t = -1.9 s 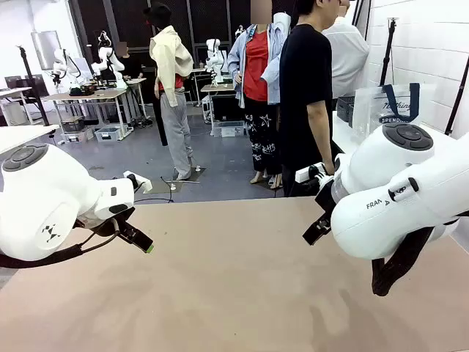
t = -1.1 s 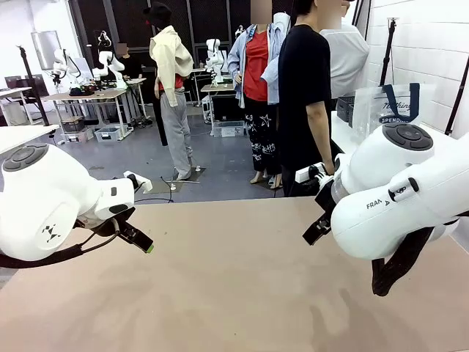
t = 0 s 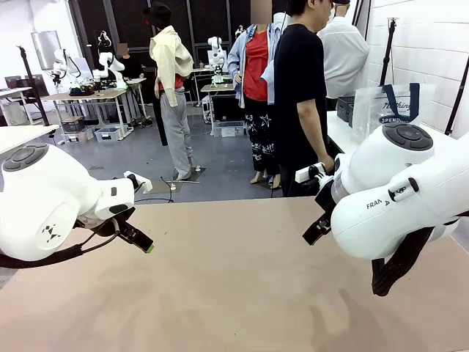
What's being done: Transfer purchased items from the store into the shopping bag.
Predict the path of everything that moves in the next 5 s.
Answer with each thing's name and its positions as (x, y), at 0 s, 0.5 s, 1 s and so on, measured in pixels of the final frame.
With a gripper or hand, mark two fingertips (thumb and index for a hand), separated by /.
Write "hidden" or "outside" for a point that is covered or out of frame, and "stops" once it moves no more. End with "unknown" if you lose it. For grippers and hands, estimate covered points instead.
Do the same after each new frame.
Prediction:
translucent shopping bag with navy handles: (392, 116) (392, 116) (393, 116) (390, 114) (373, 102) (349, 109) (314, 131) (286, 155) (265, 179) (244, 203) (234, 213)
hand on the left: (334, 168)/(330, 175) (350, 127)/(352, 131) (358, 114)/(361, 117) (353, 110)/(356, 112) (335, 99)/(338, 102) (309, 101)/(314, 104) (283, 114)/(288, 118) (263, 134)/(267, 139) (246, 156)/(248, 164) (230, 179)/(229, 189) (223, 185)/(221, 197)
hand on the right: outside outside outside outside (330, 121)/(342, 131) outside outside outside outside (267, 222)/(269, 238) (271, 213)/(275, 228)

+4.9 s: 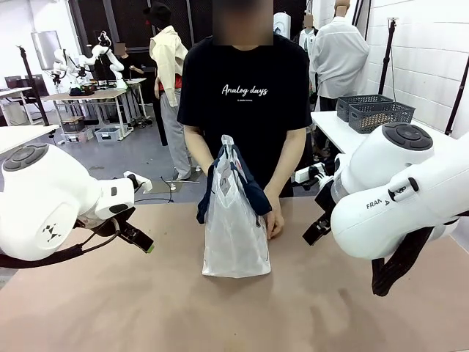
dark gray plastic basket: (380, 117) hidden (380, 117) (380, 117) (380, 117) (380, 117) (380, 117) (380, 117) (379, 117) (374, 114) (363, 113)
brown spiral notebook: (377, 120) hidden (377, 120) (377, 120) (377, 120) (377, 120) (377, 120) (377, 120) (377, 120) (371, 117) (360, 116)
hand on the left: (224, 188)/(222, 199) (221, 176)/(218, 188) (222, 180)/(218, 191) outside outside (292, 201)/(287, 209) (315, 188)/(310, 195) (335, 174)/(330, 181) (339, 158)/(333, 168) (344, 128)/(341, 139) (353, 115)/(357, 121)
hand on the right: (267, 222)/(269, 238) (290, 174)/(298, 189) (311, 190)/(315, 201) (310, 191)/(316, 200) outside outside (356, 107)/(353, 120) (358, 108)/(355, 121) (357, 108)/(356, 122) (351, 104)/(353, 116) (337, 101)/(339, 111)
robot's left gripper: (150, 250)/(127, 236) (166, 231)/(141, 225) (189, 177)/(161, 178) (204, 160)/(176, 161) (198, 162)/(168, 168) (199, 159)/(167, 168) (211, 156)/(180, 167) (220, 152)/(189, 164) (220, 157)/(188, 168) (220, 170)/(188, 181) (221, 174)/(189, 184)
robot's right gripper: (332, 225)/(307, 243) (320, 216)/(294, 229) (299, 154)/(272, 164) (283, 130)/(255, 139) (284, 132)/(256, 140) (277, 146)/(246, 151) (269, 147)/(238, 150) (260, 148)/(230, 149) (259, 157)/(229, 158) (260, 161)/(230, 161) (260, 162)/(230, 162)

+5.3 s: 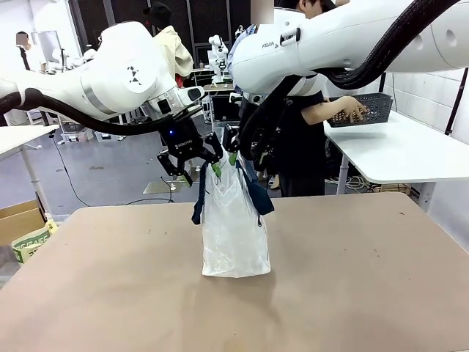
translucent shopping bag with navy handles: (234, 213) (235, 209) (240, 203) (240, 199) (239, 198) (238, 200) (237, 202) stops
dark gray plastic basket: (357, 111) (361, 115) (376, 123) (368, 150) (361, 181) (371, 202) (380, 220) (382, 224) stops
brown spiral notebook: (354, 115) (359, 119) (374, 128) (366, 156) (359, 186) (367, 204) (373, 219) (373, 223) (373, 223) (363, 206) (347, 179)
yellow utility knife: hidden hidden hidden hidden hidden (380, 233) (392, 256) (397, 263) stops
hand on the left: (358, 108)/(367, 111) (356, 111)/(366, 114) (354, 117)/(363, 123) (331, 135)/(336, 149) (320, 164)/(318, 177) (327, 177)/(325, 195) (333, 187)/(332, 210) (331, 193)/(329, 215) (326, 183)/(323, 202) (320, 169)/(319, 186) (312, 151)/(314, 164)
hand on the right: (329, 99)/(331, 109) (328, 98)/(330, 108) outside (337, 123)/(344, 135) (336, 145)/(350, 157) (344, 159)/(358, 171) (349, 172)/(364, 183) (347, 174)/(361, 183) (359, 179)/(377, 189) (357, 175)/(377, 187) (343, 159)/(356, 169)
robot's left gripper: (219, 177)/(192, 185) (212, 180)/(200, 184) (197, 183)/(197, 183) (190, 181)/(190, 181) (187, 185)/(186, 185) (185, 189)/(185, 189) (180, 189)/(179, 189) stops
robot's right gripper: (256, 163)/(232, 164) (250, 170)/(241, 170) (272, 163)/(272, 163) (286, 157)/(286, 157) (293, 160)/(293, 160) (295, 166)/(295, 166) (297, 169)/(296, 169) (294, 172)/(293, 172) stops

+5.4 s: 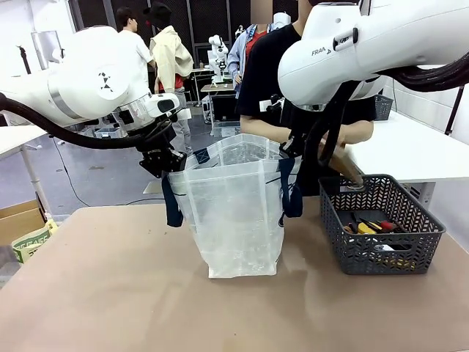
brown spiral notebook: (333, 157) (312, 141) (308, 138) (308, 138) (309, 138) (314, 144) (297, 132) (233, 108) (236, 153) (240, 187) (240, 236)
black rectangular tool: (392, 233) (392, 233) (392, 233) (387, 231) (392, 233) (391, 223) (380, 177) hidden (282, 97) (251, 107) (228, 129)
white marker with blue tip: (385, 247) (384, 247) (379, 247) (382, 247) (381, 247) (377, 242) (379, 238) stops
hand on the left: (306, 136)/(311, 147) (291, 129)/(293, 139) (288, 127)/(291, 137) (288, 127)/(291, 137) (289, 127)/(292, 137) (294, 133)/(298, 143) (281, 117)/(286, 130) (226, 92)/(217, 97) (226, 132)/(207, 148) (231, 159)/(215, 167) (215, 102)/(217, 114)
hand on the right: (332, 147)/(339, 155) (367, 171)/(379, 184) (378, 217)/(405, 222) (360, 227)/(393, 231) (380, 234)/(411, 231) (377, 221)/(406, 221) (371, 170)/(396, 184) (335, 112)/(341, 122) (277, 92)/(282, 106) (251, 98)/(250, 123) (225, 125)/(234, 149)

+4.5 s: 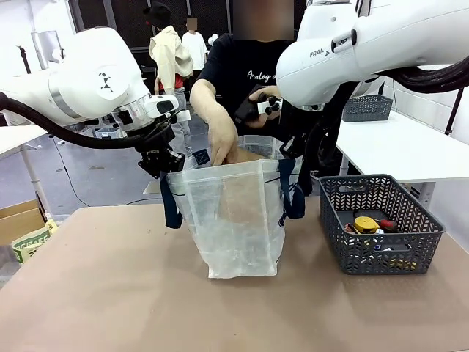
brown spiral notebook: (240, 187) (240, 236) stops
black rectangular tool: (251, 107) (228, 129) (232, 226) (237, 252) stops
yellow tape measure: (366, 225) (366, 225) (366, 225) (366, 225) (366, 225) (367, 225) (370, 220) (374, 209) (377, 165) (377, 123) (338, 106)
white marker with blue tip: (379, 238) (379, 238) (379, 238) (379, 238) (379, 238) (381, 237) (386, 229) (390, 218) (390, 179) (385, 139) (339, 121)
yellow-handled pliers: (356, 234) (356, 234) (356, 234) (356, 234) (356, 234) (359, 236) (367, 234) (376, 223) (368, 214) (358, 184) (314, 133)
small tan tape roll: (349, 230) (349, 230) (349, 230) (349, 230) (349, 230) hidden hidden hidden hidden hidden (312, 153)
red-handled screwdriver: (386, 224) (386, 224) (386, 224) (386, 224) (386, 224) hidden hidden hidden (376, 212) stops
hand on the left: (231, 159)/(215, 167) (215, 102)/(217, 114) (234, 111)/(236, 119) (272, 132)/(277, 140) (324, 170)/(325, 184) (360, 220)/(356, 235) (363, 222)/(360, 234) (368, 213)/(364, 226) (361, 207)/(355, 219) (352, 183)/(348, 197) (316, 139)/(312, 158)
hand on the right: (251, 98)/(250, 123) (225, 125)/(234, 149) (225, 156)/(239, 168) (309, 135)/(315, 146) (353, 194)/(364, 204) (368, 222)/(377, 233) (369, 216)/(381, 229) (370, 208)/(384, 219) (369, 165)/(381, 178) (369, 121)/(375, 136) (332, 100)/(332, 117)

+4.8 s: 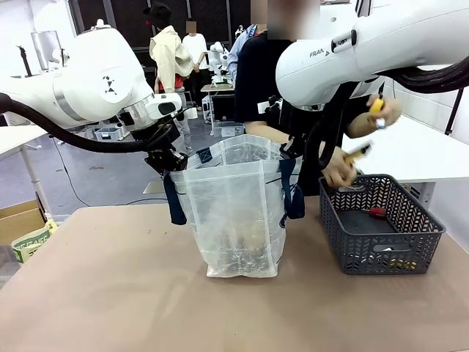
yellow tape measure: (377, 106) (281, 105) (253, 131) (245, 181) (248, 252) stops
white marker with blue tip: (380, 122) (277, 121) (252, 136) (248, 151) hidden hidden hidden hidden hidden hidden hidden
yellow-handled pliers: (355, 155) (252, 99) (229, 128) (229, 190) (235, 257) stops
small tan tape roll: (350, 175) (257, 121) (235, 133) (232, 176) (232, 235) stops
red-handled screwdriver: (376, 212) (376, 212) (376, 212) (376, 212) (376, 212) (376, 212) (375, 218) (377, 218) hidden (369, 226) (372, 227)
yellow utility knife: (399, 264) (399, 264) (399, 264) (399, 264) (399, 264) (399, 264) (399, 264) (399, 264) (394, 259) (383, 178) (321, 138)
hand on the left: (350, 161)/(349, 177) (264, 106)/(256, 131) (241, 121)/(228, 143) (238, 137)/(223, 153) (263, 117)/(258, 127) (300, 135)/(307, 145) (330, 153)/(328, 164) (366, 206)/(365, 220) (381, 244)/(384, 254) (371, 176)/(374, 185) (315, 134)/(318, 143)
hand on the right: (369, 103)/(372, 120) (276, 95)/(271, 112) (249, 117)/(250, 132) (243, 130)/(251, 143) (291, 133)/(297, 147) (369, 209)/(380, 218) (361, 213)/(381, 223) (363, 214)/(385, 222) (364, 216)/(377, 221) (358, 227)/(374, 229) (362, 222)/(383, 230)

